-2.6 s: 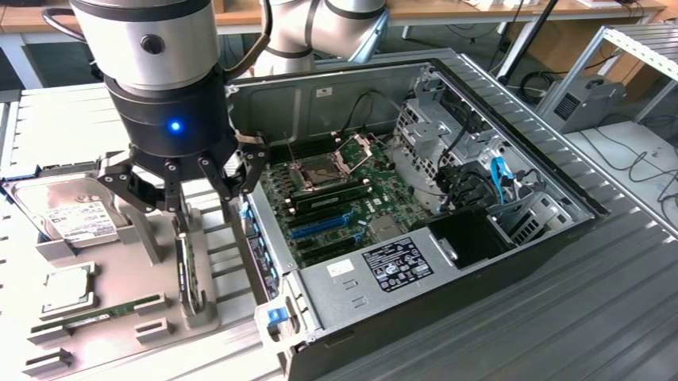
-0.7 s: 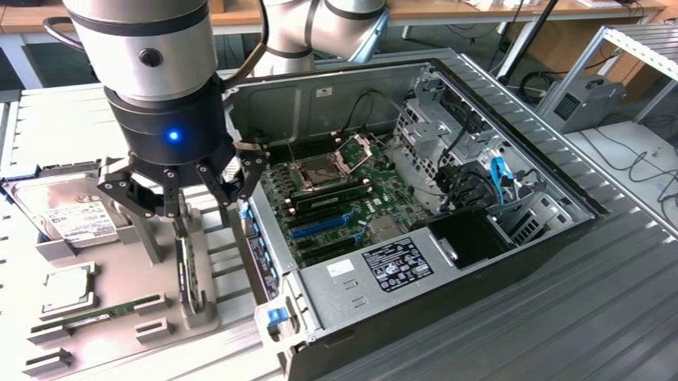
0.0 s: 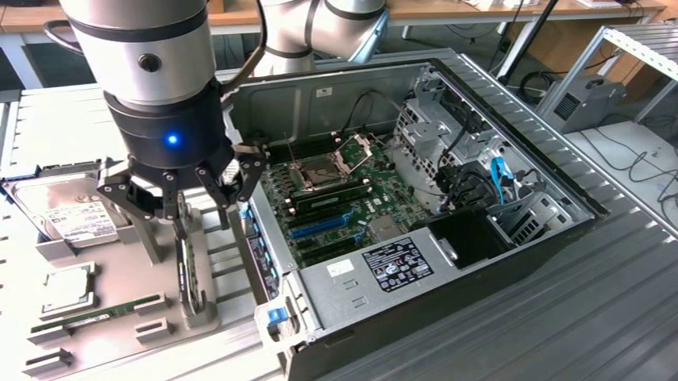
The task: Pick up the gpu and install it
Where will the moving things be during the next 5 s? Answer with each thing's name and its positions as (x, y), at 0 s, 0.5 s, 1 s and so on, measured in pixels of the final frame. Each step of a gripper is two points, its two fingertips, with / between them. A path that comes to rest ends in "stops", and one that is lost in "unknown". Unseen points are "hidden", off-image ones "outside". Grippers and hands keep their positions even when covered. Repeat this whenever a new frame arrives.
gripper: (225, 224)/(187, 233) (224, 225)/(187, 234) (223, 227)/(186, 235) (223, 228)/(186, 237) (223, 230)/(186, 238) (222, 231)/(185, 240) (221, 232)/(185, 241) (221, 233)/(184, 242) (219, 235)/(183, 243) stops

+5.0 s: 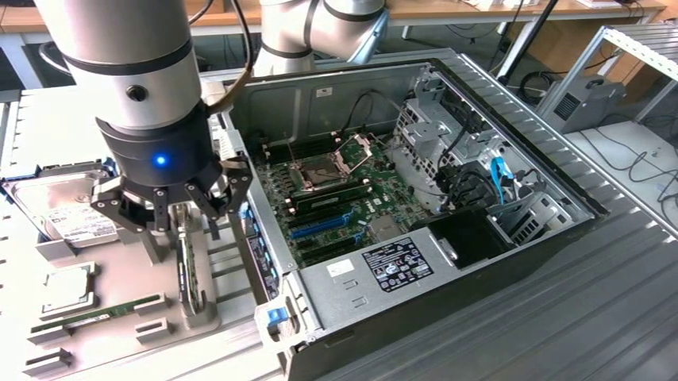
gripper: (215, 234)/(179, 243) (214, 233)/(178, 241) (211, 234)/(175, 242) (207, 236)/(172, 245) (194, 248)/(159, 257) (196, 251)/(164, 259) (195, 250)/(164, 257) (188, 252)/(172, 256) stops

